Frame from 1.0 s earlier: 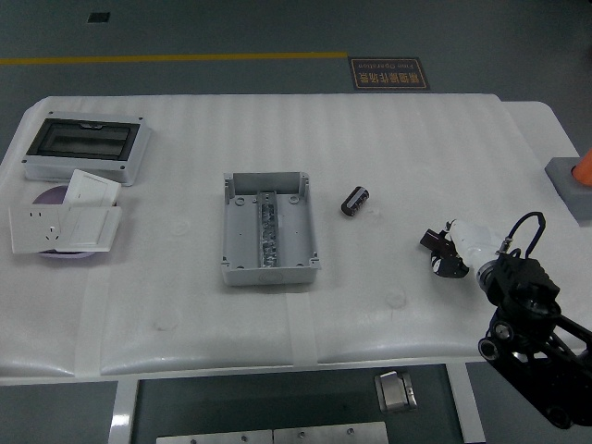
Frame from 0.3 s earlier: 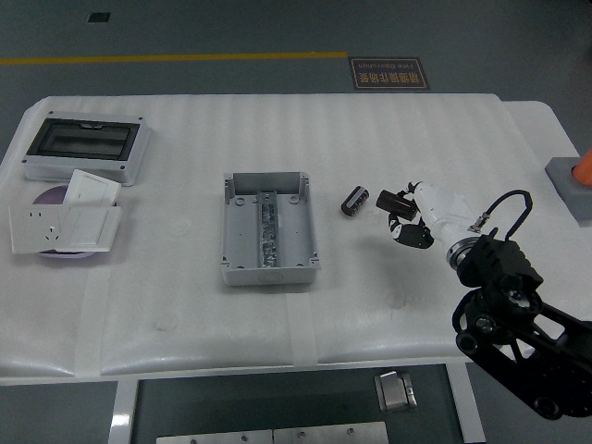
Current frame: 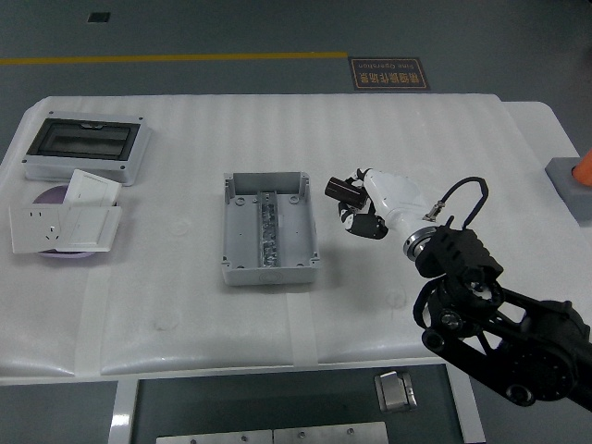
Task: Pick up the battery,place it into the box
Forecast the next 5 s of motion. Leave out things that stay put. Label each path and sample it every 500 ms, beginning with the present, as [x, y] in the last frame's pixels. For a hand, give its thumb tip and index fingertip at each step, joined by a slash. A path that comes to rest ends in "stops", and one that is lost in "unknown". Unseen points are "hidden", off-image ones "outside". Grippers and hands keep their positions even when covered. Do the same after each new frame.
dark cylindrical battery: [346, 192] [305, 221] [289, 220] stops
dark cylindrical battery: [354, 201] hidden [354, 201] [354, 201] [354, 201] [352, 199] [345, 187] [280, 205] [268, 236] [268, 242] [268, 242]
white five-fingered robot hand: [342, 204]/[348, 180] [304, 232]/[302, 194] [308, 210]/[319, 155] [335, 206]/[349, 158] [341, 220]/[355, 175] [338, 211]/[352, 171] [332, 197]/[342, 170] [274, 221]/[275, 188] [264, 242]/[263, 182] [338, 200]/[359, 140] [464, 136]/[510, 95]

